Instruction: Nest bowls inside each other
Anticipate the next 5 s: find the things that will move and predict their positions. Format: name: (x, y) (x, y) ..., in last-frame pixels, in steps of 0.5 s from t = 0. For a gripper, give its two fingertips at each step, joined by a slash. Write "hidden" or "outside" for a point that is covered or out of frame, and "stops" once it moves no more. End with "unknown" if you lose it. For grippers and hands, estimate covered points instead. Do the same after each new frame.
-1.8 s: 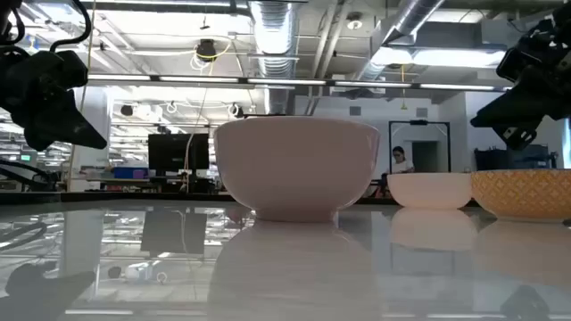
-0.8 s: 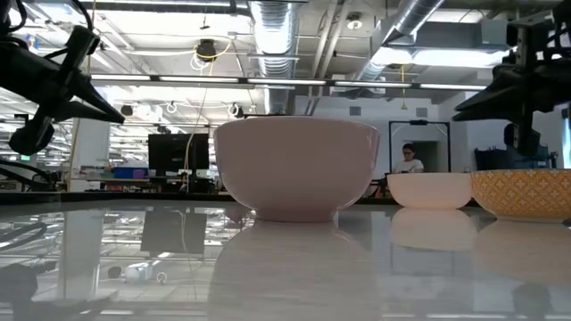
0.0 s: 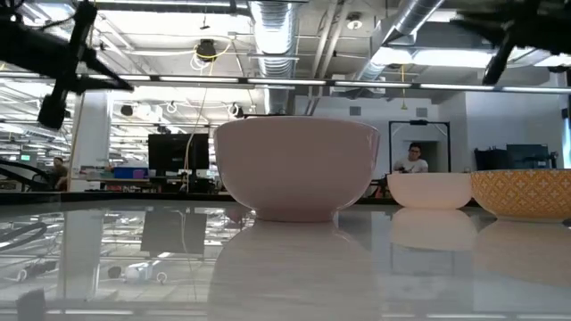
pale peach bowl: (431, 190) (431, 190) (431, 190) (431, 190) (430, 190) (401, 157) (360, 122) (326, 116) (293, 110) (293, 119) (293, 128)
robot's left gripper: (136, 79)/(136, 79) outside outside outside outside outside (138, 2)/(138, 2) (139, 5)/(139, 5) stops
robot's right gripper: (455, 13)/(454, 14) (420, 7)/(421, 14) (406, 96)/(408, 101) (418, 146)/(420, 152) (415, 181)/(417, 187) (386, 160)/(386, 160) (354, 29)/(354, 29) (319, 13)/(319, 13) (305, 92)/(305, 92) (292, 72)/(285, 87) (282, 82)/(285, 92)

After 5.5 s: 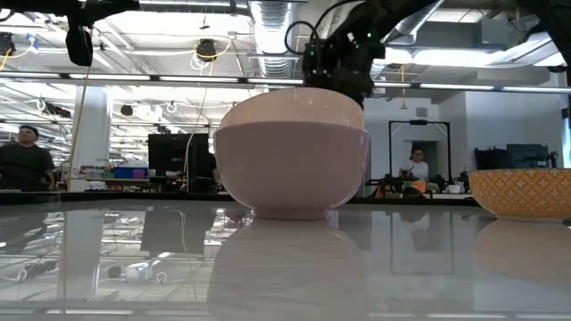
grey bowl: hidden hidden hidden hidden (292, 98) (292, 131) (294, 137) stops
orange patterned bowl: (527, 194) (527, 194) (527, 194) (527, 194) (527, 194) (527, 194) (527, 194) (527, 194) (527, 194) (527, 194) (503, 185)
robot's left gripper: (140, 4)/(140, 4) (140, 11)/(140, 11) (140, 13)/(140, 13) (140, 18)/(140, 18) (140, 17)/(140, 17) (140, 12)/(140, 12) (141, 11)/(141, 11) (141, 8)/(141, 8) outside (128, 31)/(128, 31) (124, 44)/(124, 44)
robot's right gripper: (329, 146)/(326, 151) (326, 175)/(321, 178) (318, 167)/(318, 167) (295, 46)/(295, 46) (299, 77)/(299, 77) (280, 108)/(279, 115) (336, 78)/(337, 93) (410, 86)/(413, 95) (494, 95)/(499, 100) (532, 139)/(538, 150) (535, 203)/(537, 207)

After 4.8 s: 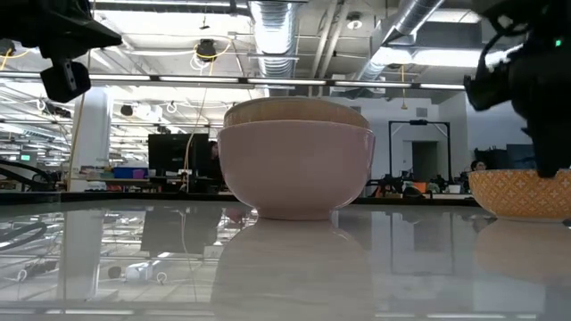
orange patterned bowl: (526, 194) (468, 171) (382, 92) (330, 83) hidden hidden hidden hidden hidden hidden hidden
small teal bowl: hidden hidden hidden hidden hidden hidden hidden hidden hidden (196, 30) (286, 64)
robot's left gripper: (123, 40)/(123, 40) (118, 39)/(118, 39) (113, 58)/(113, 58) (130, 71)/(130, 71) (133, 68)/(133, 68) (109, 73)/(109, 72) outside outside outside (229, 80)/(229, 80) (286, 101)/(286, 101)
robot's right gripper: (540, 179)/(546, 185) (455, 164)/(455, 164) (362, 54)/(362, 54) (309, 50)/(309, 50) (285, 107)/(285, 107) (279, 132)/(279, 136) (280, 25)/(286, 53) outside outside outside outside

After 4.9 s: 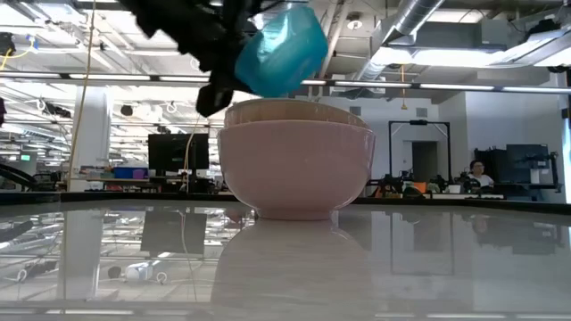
small teal bowl: (281, 52) (305, 114) hidden hidden hidden hidden hidden hidden hidden hidden hidden
robot's left gripper: (279, 94)/(279, 94) (286, 145)/(286, 145) (283, 145)/(292, 139) (277, 126)/(299, 106) (274, 68)/(295, 48) (229, 44)/(247, 21) (215, 47)/(231, 24) (189, 18)/outside (159, 48)/(165, 31) (143, 72)/(148, 55) (133, 100)/(140, 84)
robot's right gripper: outside outside outside outside outside/(384, 11) (351, 63)/(351, 64) (317, 102)/(317, 102) (356, 50)/(356, 50) (411, 54)/(411, 54) (461, 51)/(461, 51) (475, 62)/(475, 62)

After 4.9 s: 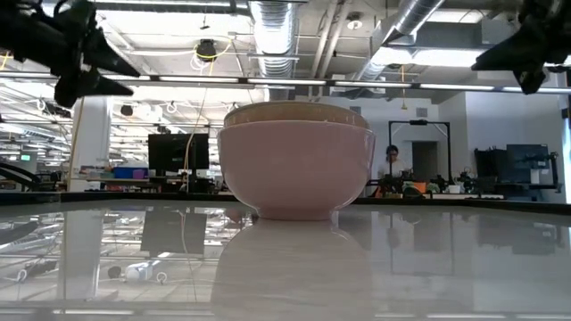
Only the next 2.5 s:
robot's left gripper: (135, 92)/(141, 75) (133, 126)/(140, 111) (132, 132)/(140, 118) stops
robot's right gripper: (475, 61)/(475, 61) (472, 79)/(472, 79) (459, 112)/(459, 112) (461, 116)/(461, 116) (463, 117)/(463, 117) unknown

